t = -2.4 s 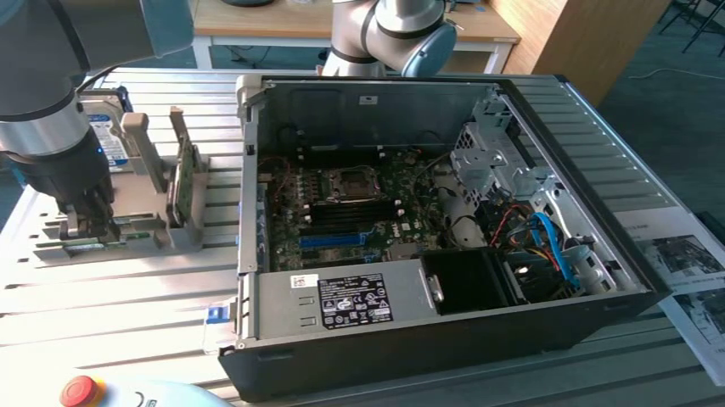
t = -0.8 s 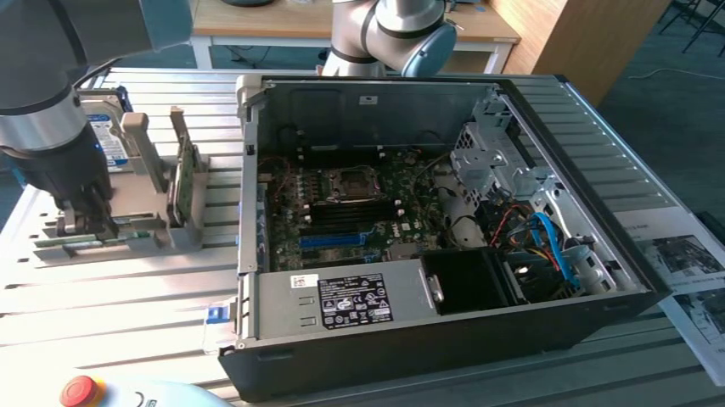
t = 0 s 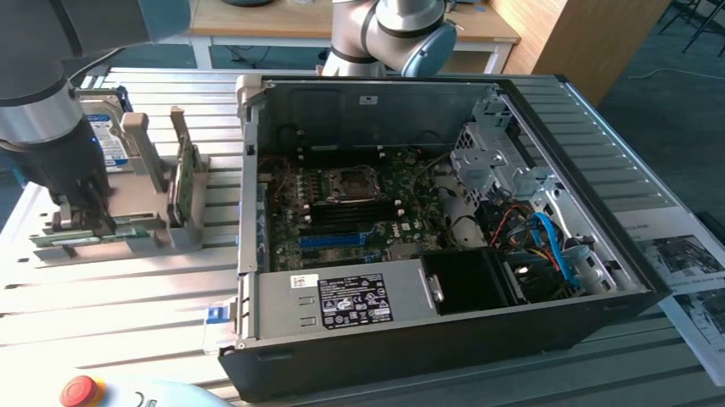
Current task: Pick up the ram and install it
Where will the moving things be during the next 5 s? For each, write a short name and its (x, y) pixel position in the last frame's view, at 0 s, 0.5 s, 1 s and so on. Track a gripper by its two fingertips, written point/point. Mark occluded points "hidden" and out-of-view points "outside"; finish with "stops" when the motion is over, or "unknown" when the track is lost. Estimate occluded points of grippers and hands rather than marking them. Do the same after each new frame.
green RAM stick: (91, 236) (89, 235) (87, 233) (85, 231) (83, 229) (81, 227) (79, 225) (76, 220) (72, 216) (69, 210) (64, 205)
gripper: (106, 231)/(105, 232) (104, 229)/(104, 230) (103, 226)/(102, 228) (102, 225)/(101, 226) (100, 223)/(100, 224) (99, 221)/(99, 222) (97, 218)/(97, 219) (94, 214)/(94, 215) (92, 209)/(91, 211) (88, 205)/(88, 206) (85, 199)/(85, 201)

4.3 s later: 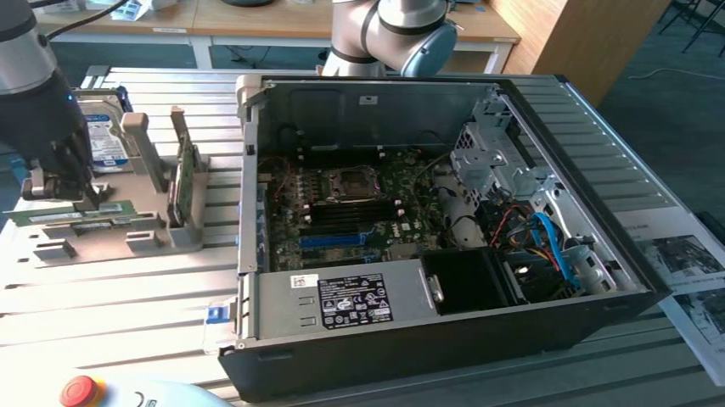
green RAM stick: (70, 213) (66, 207) (62, 201) (58, 196) (52, 188) (47, 181) (42, 173) (36, 165) (29, 156) (24, 148) (19, 141)
gripper: (90, 206)/(89, 208) (87, 202)/(86, 203) (83, 196)/(82, 197) (79, 189)/(78, 191) (74, 183)/(74, 184) (70, 176)/(69, 177) (65, 168)/(64, 169) (59, 159)/(59, 161) (54, 151)/(53, 152) (48, 143)/(48, 144) (44, 136)/(43, 138)

